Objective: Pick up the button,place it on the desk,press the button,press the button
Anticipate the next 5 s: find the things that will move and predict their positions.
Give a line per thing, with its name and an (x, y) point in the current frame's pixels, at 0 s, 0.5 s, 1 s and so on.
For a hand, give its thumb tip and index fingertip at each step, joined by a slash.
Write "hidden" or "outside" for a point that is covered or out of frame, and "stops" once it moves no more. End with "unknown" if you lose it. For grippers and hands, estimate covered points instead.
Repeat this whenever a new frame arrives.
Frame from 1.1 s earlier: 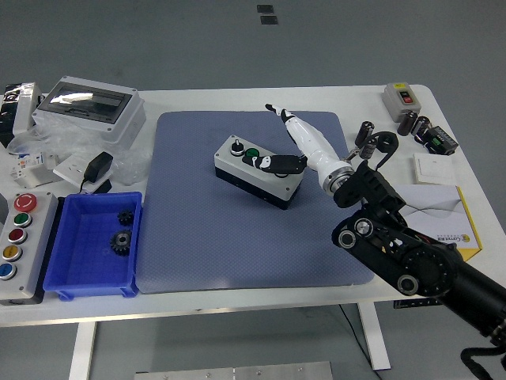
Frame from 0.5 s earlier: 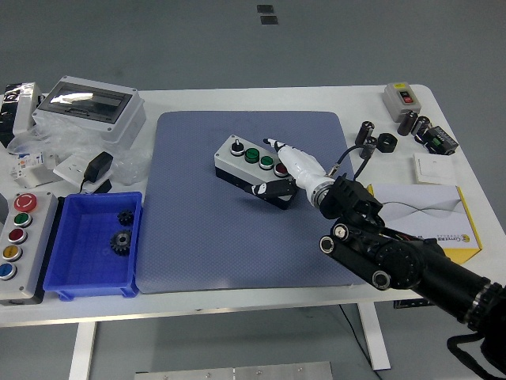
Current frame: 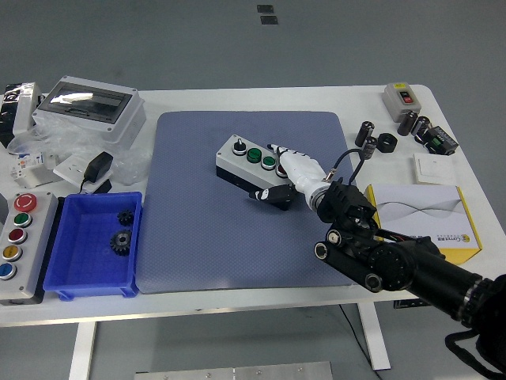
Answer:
grey push-button control box: (260, 171) (259, 171) (257, 173) (263, 165) (242, 207) (246, 219) (252, 217) (257, 218) stops
white and black robot hand: (250, 195)/(268, 146) (252, 196)/(266, 144) (252, 192)/(266, 150) (258, 186)/(274, 141) (245, 231)/(240, 179) (250, 241)/(243, 192) (255, 239)/(250, 190) (259, 237)/(254, 192) (266, 230)/(252, 187) (280, 210)/(267, 162) (299, 209)/(285, 171)

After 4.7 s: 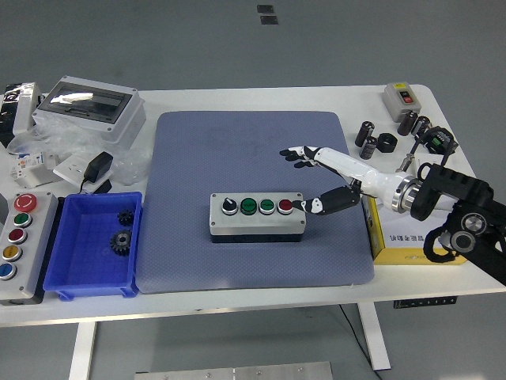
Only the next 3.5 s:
white and black robot hand: (293, 204)/(280, 153) (304, 212)/(289, 183) (312, 216)/(295, 206) (304, 208)/(288, 203) (295, 202)/(278, 197) (317, 151)/(301, 139) (362, 123)/(365, 82) (401, 99)/(404, 66)

